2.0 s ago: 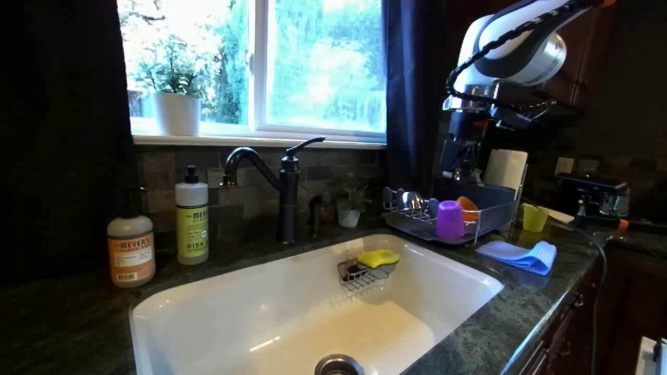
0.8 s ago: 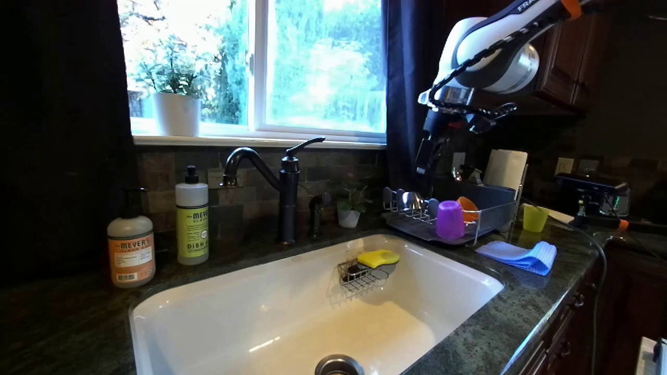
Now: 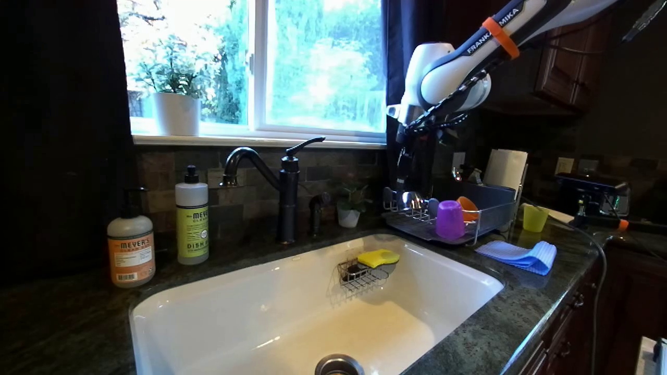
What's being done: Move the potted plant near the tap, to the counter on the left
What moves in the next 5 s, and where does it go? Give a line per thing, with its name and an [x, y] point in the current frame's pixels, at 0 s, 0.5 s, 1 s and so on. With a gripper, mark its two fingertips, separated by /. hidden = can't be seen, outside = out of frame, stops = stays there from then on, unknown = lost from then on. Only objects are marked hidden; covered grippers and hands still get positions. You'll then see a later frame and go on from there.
gripper: [403, 178]/[400, 190] [377, 186]/[374, 203] [371, 186]/[370, 205] [360, 200]/[363, 220] [350, 201]/[352, 221] [342, 205]/[343, 215] [342, 207]/[342, 210] [340, 199]/[340, 202] [342, 192]/[342, 195] [347, 197]/[347, 211] [350, 207]/[352, 227]

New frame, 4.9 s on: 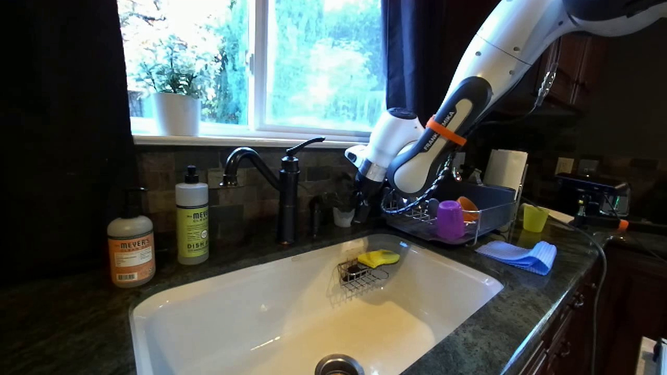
small plant in white pot: [343, 207] [343, 207] [343, 207] [343, 205] [341, 206] [338, 207] [337, 207] [336, 207] [334, 208] [342, 204] [358, 192]
gripper: [352, 204]/[354, 224] [353, 209]/[356, 228] [366, 209]/[370, 228] [360, 208]/[362, 229] [349, 204]/[350, 226] [344, 207]/[346, 229] [343, 209]/[345, 227] [341, 210]/[341, 215] [339, 210]/[339, 214] [342, 206]/[342, 209] [364, 197]/[365, 200]

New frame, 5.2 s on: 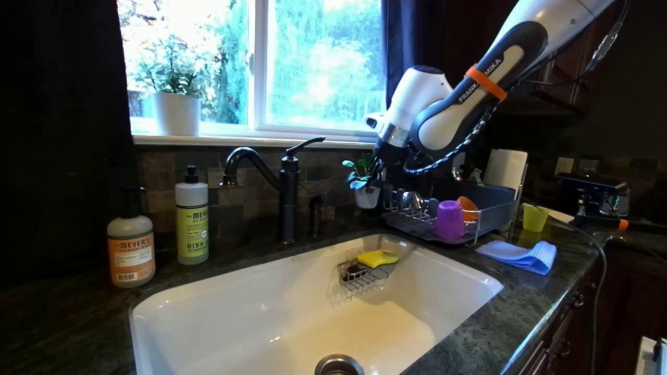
small plant in white pot: [365, 185] [354, 148] [343, 110] [289, 71] [274, 72] [175, 76] [83, 87] [41, 135] [4, 180] [3, 200] hidden
gripper: [368, 189]/[369, 192] [368, 156]/[369, 159] [345, 114]/[346, 118] [290, 76]/[291, 81] [280, 78]/[282, 83] [199, 73]/[203, 79] [102, 94]/[110, 100] [38, 152]/[52, 159] [8, 171]/[24, 177] outside/[13, 207] outside

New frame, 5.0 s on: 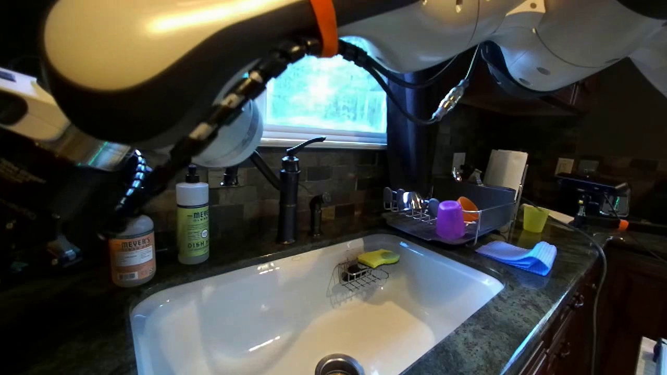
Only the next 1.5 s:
small plant in white pot: hidden [4, 344] [16, 344] [23, 349]
gripper: outside outside [16, 346]/[28, 354] [26, 357]/[38, 365]

